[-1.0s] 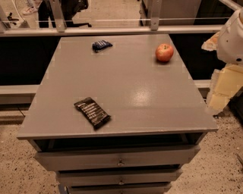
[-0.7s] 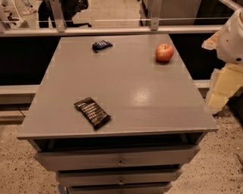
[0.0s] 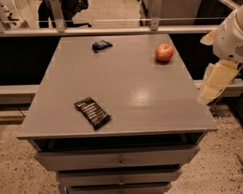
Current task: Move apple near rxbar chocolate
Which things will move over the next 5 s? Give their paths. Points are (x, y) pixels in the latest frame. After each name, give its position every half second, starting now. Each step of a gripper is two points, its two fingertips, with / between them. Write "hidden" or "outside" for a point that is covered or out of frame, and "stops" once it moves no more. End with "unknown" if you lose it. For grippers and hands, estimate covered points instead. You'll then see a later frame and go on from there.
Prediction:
red apple: (164, 53) (164, 53) (164, 53) (164, 53) (164, 53) (164, 53) (164, 53) (162, 53) (160, 50) (154, 51) (148, 53)
robot gripper with yellow fingers: (201, 101)/(201, 41) (187, 79)/(197, 33) (175, 64)/(193, 30) (167, 62)/(185, 33) (161, 61)/(177, 37) (157, 60)/(170, 41) (155, 57)/(162, 46) (154, 58)/(161, 46) (153, 55)/(157, 42) (147, 57)/(151, 43) (141, 59)/(145, 44)

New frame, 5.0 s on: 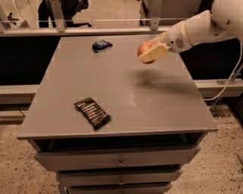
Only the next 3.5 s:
red apple: (148, 53) (129, 65) (116, 76) (107, 85) (102, 90) (98, 94) stops
robot gripper with yellow fingers: (141, 59)/(145, 44) (123, 71)/(127, 55) (110, 84)/(113, 66) (101, 94)/(104, 75) (97, 100)/(99, 80) (94, 105)/(95, 82) (94, 109)/(95, 79) (102, 104)/(105, 64)

